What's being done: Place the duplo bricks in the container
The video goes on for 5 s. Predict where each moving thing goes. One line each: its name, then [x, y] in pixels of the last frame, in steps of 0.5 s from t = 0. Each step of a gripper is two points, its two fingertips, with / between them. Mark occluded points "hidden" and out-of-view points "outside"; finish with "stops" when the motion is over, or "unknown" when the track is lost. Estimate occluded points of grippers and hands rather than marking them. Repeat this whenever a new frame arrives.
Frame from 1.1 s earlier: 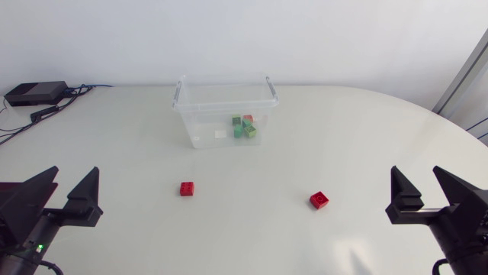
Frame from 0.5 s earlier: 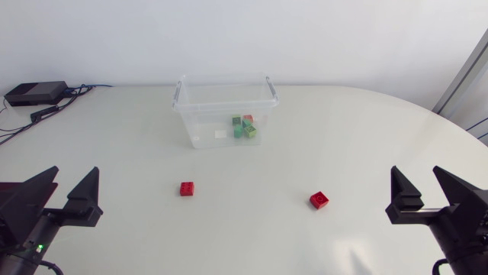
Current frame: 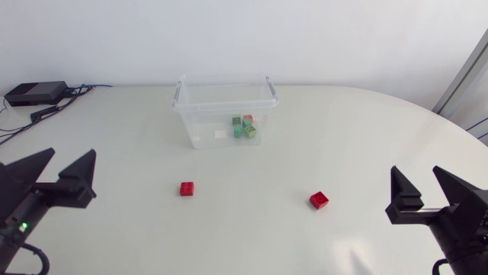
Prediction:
red duplo brick: [187, 189] [187, 189] [186, 188] [185, 188] [185, 188] [192, 120] [198, 94] [200, 132] stops
robot's left gripper: [60, 153]/[103, 156] [121, 151]/[157, 153] [164, 177]/[194, 180] [175, 193]/[198, 194] [180, 191]/[190, 192] [189, 116]/[200, 116] [186, 80]/[205, 80] [152, 70]/[188, 69] [98, 103]/[142, 104] [58, 163]/[104, 168] [27, 164]/[76, 169]
robot's right gripper: [386, 170]/[430, 171] [386, 170]/[430, 171] [386, 170]/[430, 171] [386, 170]/[430, 171] [386, 170]/[430, 171] [384, 171]/[428, 171] [383, 171]/[427, 171] [378, 173]/[421, 170] [377, 136]/[420, 133] [339, 151]/[374, 146] [316, 189]/[343, 179]

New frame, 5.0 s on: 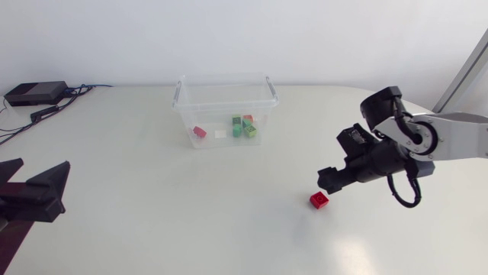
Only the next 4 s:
red duplo brick: [319, 200] hidden [317, 183] hidden hidden hidden [252, 125] stops
robot's left gripper: [27, 164]/[76, 169] [24, 167]/[76, 172] [26, 168]/[77, 172] [28, 164]/[79, 167] [28, 164]/[79, 166] [28, 164]/[79, 167] [36, 169]/[85, 171] [37, 168]/[85, 170] [48, 168]/[93, 170]
robot's right gripper: [316, 189]/[343, 179] [310, 209]/[331, 197] [312, 186]/[321, 181] [278, 99]/[288, 94] [245, 75]/[254, 71] [256, 59]/[286, 47] [337, 81]/[382, 68] [385, 123]/[438, 116] [387, 150]/[436, 145]

